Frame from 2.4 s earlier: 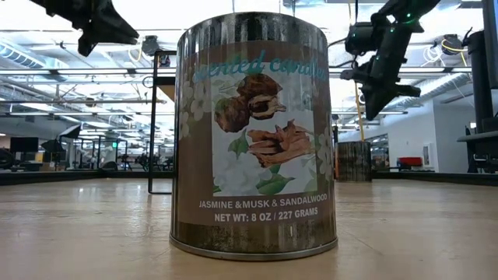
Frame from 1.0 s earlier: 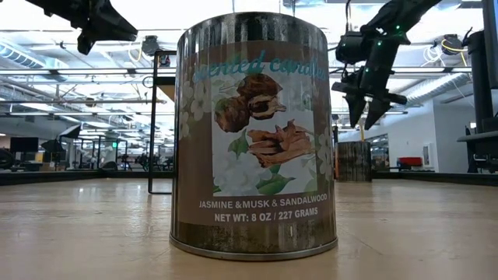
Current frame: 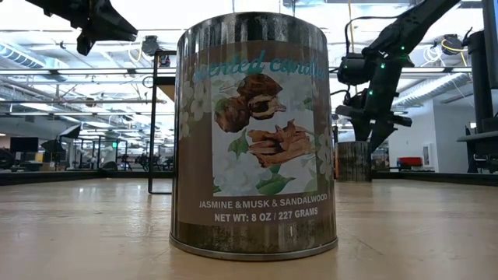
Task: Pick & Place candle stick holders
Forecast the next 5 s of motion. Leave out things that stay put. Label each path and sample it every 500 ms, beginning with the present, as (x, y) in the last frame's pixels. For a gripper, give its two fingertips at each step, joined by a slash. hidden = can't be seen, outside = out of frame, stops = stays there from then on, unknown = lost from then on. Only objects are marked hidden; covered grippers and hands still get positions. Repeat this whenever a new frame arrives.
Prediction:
shiny metal candle tin: (354, 162) (359, 157) (363, 152) (350, 105) hidden hidden hidden hidden hidden hidden hidden
robot's right gripper: (355, 152)/(366, 154) (363, 157)/(364, 157) (372, 151)/(372, 151) (358, 102)/(358, 102) (326, 61)/(326, 61) (297, 47)/(297, 47) (276, 60)/(276, 60) (271, 58)/(271, 58) (271, 64)/(271, 64) (268, 62)/(268, 62) (266, 63)/(267, 64)

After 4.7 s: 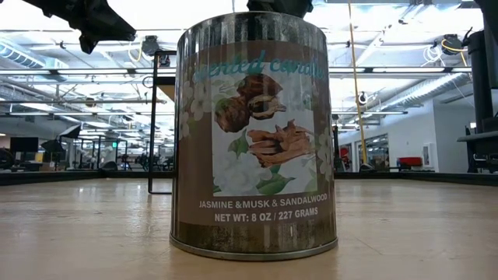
robot's left gripper: (136, 39)/(136, 34) (136, 39)/(136, 34) (136, 39)/(136, 34) (136, 39)/(136, 34) (136, 37)/(136, 31) (134, 32)/(133, 25) (138, 36)/(137, 29) (140, 39)/(140, 31) (96, 2)/outside outside (81, 19)/(69, 9)
robot's right gripper: (265, 61)/(265, 61) (266, 63)/(267, 64) (265, 63)/(266, 64) (256, 52)/(260, 57) (278, 35)/(280, 39) (309, 20)/(309, 22) outside outside outside outside outside

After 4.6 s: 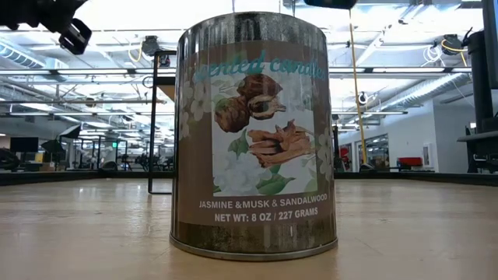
robot's left gripper: outside (82, 22)/(70, 13) (83, 31)/(72, 22) (83, 32)/(72, 23) (83, 32)/(72, 24) (83, 33)/(72, 24) (82, 34)/(72, 25) stops
robot's right gripper: outside outside outside/(310, 24) (268, 6)/(293, 41) (282, 15)/(303, 44) (260, 4)/(280, 35) (273, 45)/(293, 73) (270, 55)/(291, 82) (266, 53)/(287, 80) (264, 57)/(284, 81) (265, 63)/(281, 82)

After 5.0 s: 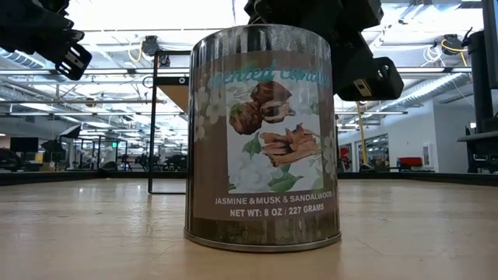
brown-labelled sandalwood candle tin: (262, 138) (237, 122) (231, 118) (231, 118) (233, 118) (234, 118) (239, 79) (246, 0) hidden (245, 16) (242, 38)
robot's right gripper: (265, 63)/(281, 82) (271, 71)/(277, 79) (276, 78)/(279, 80) (275, 79)/(276, 81) (285, 86)/(286, 86) (288, 88)/(288, 88) (294, 65)/(294, 65) outside outside (260, 8)/(260, 8) (254, 28)/(254, 28)

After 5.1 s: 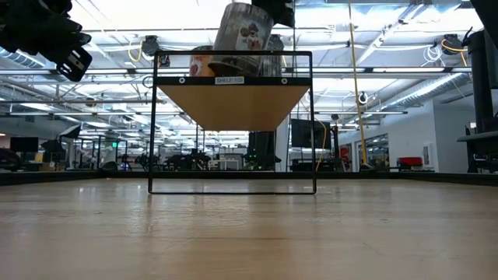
robot's left gripper: (89, 40)/(80, 32) (91, 41)/(82, 33) (91, 41)/(82, 33) (91, 41)/(82, 33) (90, 41)/(82, 33) (90, 41)/(82, 33) (90, 41)/(82, 33) (90, 41)/(82, 32) (94, 26)/(85, 18) (99, 44)/(91, 37) (100, 38)/(92, 31)
robot's right gripper: (254, 30)/(254, 30) (253, 33)/(254, 34) (240, 27)/(242, 31) (281, 6)/(281, 6) (289, 39)/(289, 39) (271, 40)/(271, 40) (292, 3)/(292, 3) outside (372, 13)/(372, 13) (398, 29)/(398, 29) (399, 39)/(399, 39)

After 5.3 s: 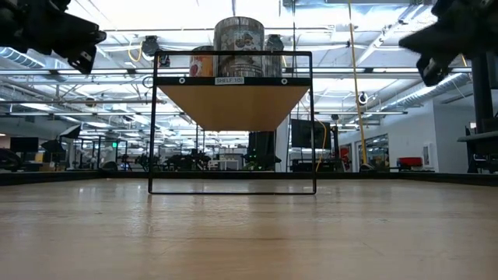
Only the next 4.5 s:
robot's left gripper: (105, 36)/(97, 30) (108, 34)/(100, 28) (108, 31)/(102, 25) (118, 65)/(112, 60) (119, 70)/(113, 64) stops
robot's right gripper: (401, 34)/(401, 34) (410, 33)/(410, 33) (406, 47)/(406, 47) (412, 44)/(412, 44) (410, 49)/(410, 49) stops

